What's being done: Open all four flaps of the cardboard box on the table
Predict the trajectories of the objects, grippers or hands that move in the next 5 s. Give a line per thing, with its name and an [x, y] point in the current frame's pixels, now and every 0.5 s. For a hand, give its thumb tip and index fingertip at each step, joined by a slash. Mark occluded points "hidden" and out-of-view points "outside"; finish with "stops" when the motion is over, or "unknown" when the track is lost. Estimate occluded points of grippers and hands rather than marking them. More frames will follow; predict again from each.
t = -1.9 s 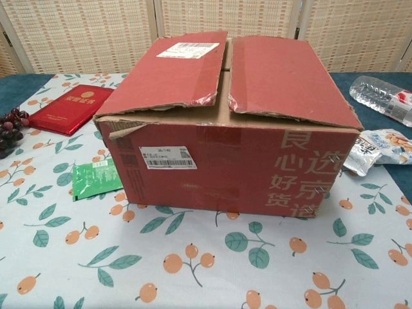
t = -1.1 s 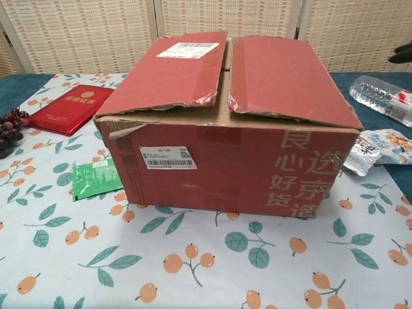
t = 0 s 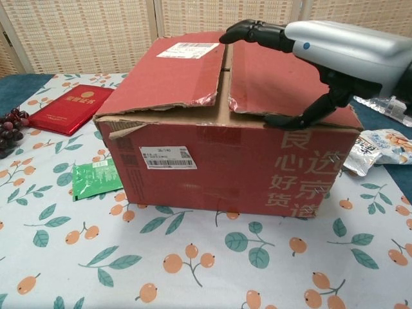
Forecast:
left hand: outside outside outside outside [22, 133]/[42, 79] [55, 128]/[71, 71] [101, 125]/[119, 63] [137, 123]/[159, 60] [168, 123]/[190, 62] [186, 122]/[208, 61] [194, 114]/[216, 56]
right hand: [265, 119]/[221, 40] [254, 106]/[213, 25] [378, 19]/[348, 0] outside outside outside outside outside outside outside outside

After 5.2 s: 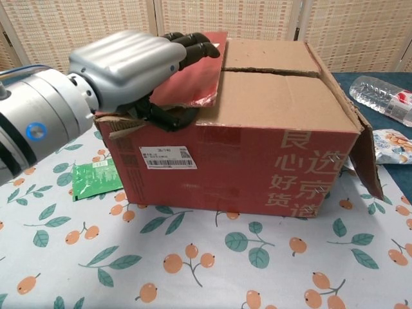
left hand: [196, 109]/[218, 55] [178, 64]/[201, 0] [104, 8]/[116, 0] outside outside outside outside outside outside outside outside
right hand: outside outside outside outside outside [310, 53]/[277, 0] [289, 68]/[255, 22] [280, 75]/[251, 39] [279, 46]/[249, 0] [279, 10]/[251, 0] outside

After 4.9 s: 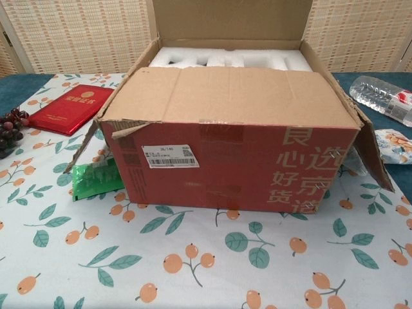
red cardboard box: [229, 122] [229, 122] [229, 122] [229, 122] [229, 122] [229, 122] [229, 122] [229, 122] [229, 124] [229, 133] [229, 135]
right hand: outside outside outside [280, 17]/[257, 4] [276, 48]/[252, 15] [275, 56]/[248, 23] [277, 35]/[245, 1] outside outside [408, 92]/[343, 40] [411, 106]/[370, 53]

